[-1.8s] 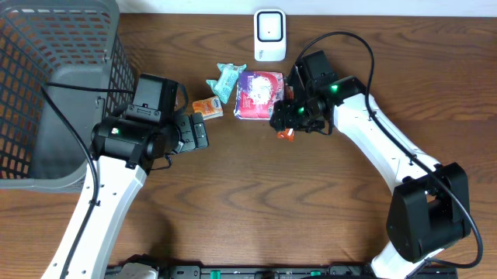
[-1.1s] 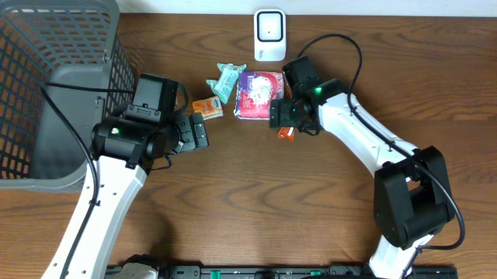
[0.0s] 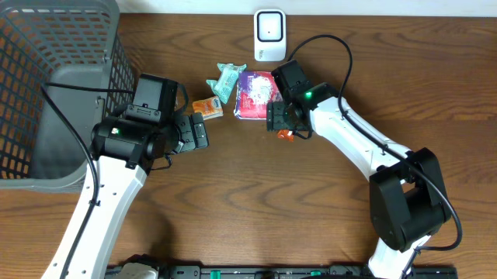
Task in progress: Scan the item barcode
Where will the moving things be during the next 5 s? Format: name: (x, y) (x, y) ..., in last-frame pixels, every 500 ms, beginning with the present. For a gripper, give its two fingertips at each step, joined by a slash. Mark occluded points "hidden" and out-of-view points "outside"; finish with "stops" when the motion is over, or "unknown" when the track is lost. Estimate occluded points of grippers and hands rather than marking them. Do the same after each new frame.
red-orange snack bar: (288, 111) (288, 111) (294, 111) (297, 118) (305, 121) (309, 133) (309, 133) (309, 133) (310, 133) (317, 134) (320, 135)
robot's right gripper: (272, 120)/(300, 121) (269, 115)/(295, 113) (277, 125)/(301, 121) (299, 128)/(299, 128) (304, 115)/(304, 115) (327, 130)/(331, 134) (318, 122)/(329, 126) (271, 110)/(295, 110) (289, 117)/(305, 119) (310, 129)/(329, 127) (316, 131)/(336, 129)

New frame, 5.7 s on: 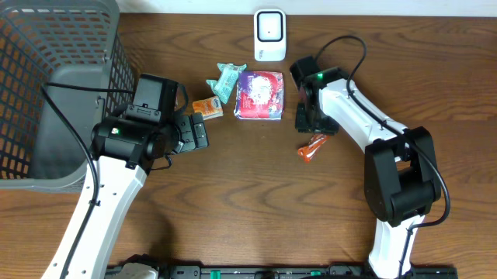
red-orange snack bar: (324, 137) (330, 148) (333, 157) (334, 172) (336, 182) (336, 180) (344, 160) (338, 137) (329, 145) stops
robot's right gripper: (309, 130)/(325, 131) (317, 143)/(336, 145) (313, 149)/(340, 154) (301, 173)/(332, 173) (307, 184)/(343, 181) (301, 186)/(324, 178) (316, 157)/(316, 157) (339, 100)/(339, 100) (311, 107)/(344, 111) (315, 127)/(350, 117) (322, 155)/(343, 148)

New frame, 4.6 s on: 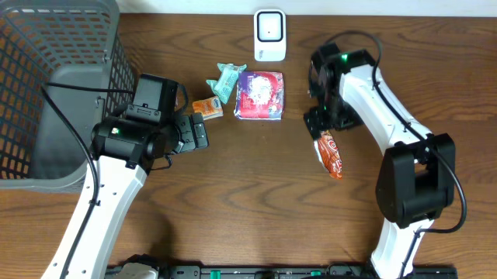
red-orange snack bar: (327, 148) (327, 148) (319, 149) (314, 117) (289, 37) (296, 14) (370, 19) (444, 74) hidden hidden hidden
robot's right gripper: (316, 137)/(346, 128) (322, 156)/(337, 151) (316, 152)/(326, 150) (318, 129)/(318, 129) (290, 24)/(290, 24) (275, 30)/(275, 30) (379, 29)/(379, 29) (495, 99)/outside (457, 84)/(477, 114) (342, 87)/(371, 103) (282, 86)/(312, 93)

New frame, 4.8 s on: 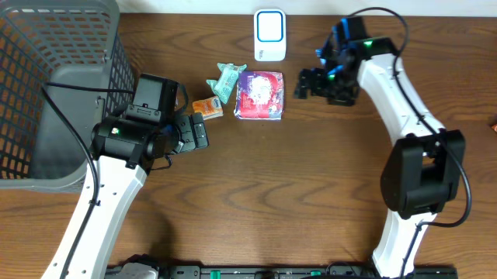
red and purple square pack: (259, 95) (259, 95) (261, 98) (265, 101) (272, 98) (279, 100) (268, 128) (270, 120) (275, 109) (270, 67) (274, 26)
robot's right gripper: (296, 95)/(328, 101) (268, 87)/(294, 94) (272, 106)/(272, 106) (277, 95)/(277, 95) (290, 87)/(290, 87) (291, 88)/(291, 88) (282, 137)/(282, 137) (282, 125)/(282, 125) (286, 118)/(286, 118) (290, 63)/(290, 63) (281, 42)/(281, 42)

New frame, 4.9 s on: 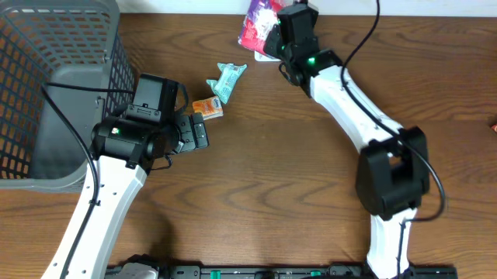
red and purple square pack: (264, 26) (312, 26) (391, 63) (470, 100) (486, 107) stops
small orange and white packet: (207, 108) (207, 108) (207, 108) (207, 108) (207, 108) (207, 108) (208, 109) (209, 115) (239, 125) (239, 125) (242, 131)
robot's right gripper: (278, 37)/(278, 37) (322, 35)/(322, 35) (462, 74)/(464, 77) (456, 72)/(475, 89) (309, 63)/(337, 75) (215, 82)/(246, 82) (203, 99)/(226, 103) (217, 114)/(217, 114) (282, 124)/(282, 124) (247, 91)/(267, 87) (238, 128)/(249, 124)

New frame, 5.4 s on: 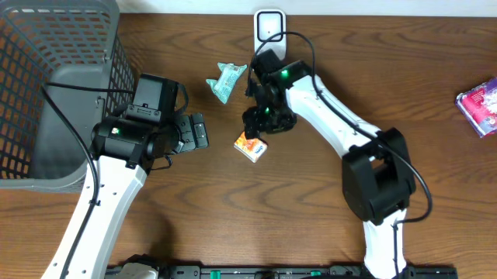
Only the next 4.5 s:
small orange and white packet: (251, 146) (251, 146) (262, 146) (274, 146) (276, 140) (263, 126) stops
robot's right gripper: (247, 137)/(269, 132) (245, 146)/(266, 137) (252, 153)/(254, 152) (260, 141)/(263, 142) (289, 154)/(291, 157) (254, 108)/(268, 128) (231, 81)/(253, 87) (245, 120)/(258, 115) (268, 140)/(272, 139) (249, 98)/(249, 98)

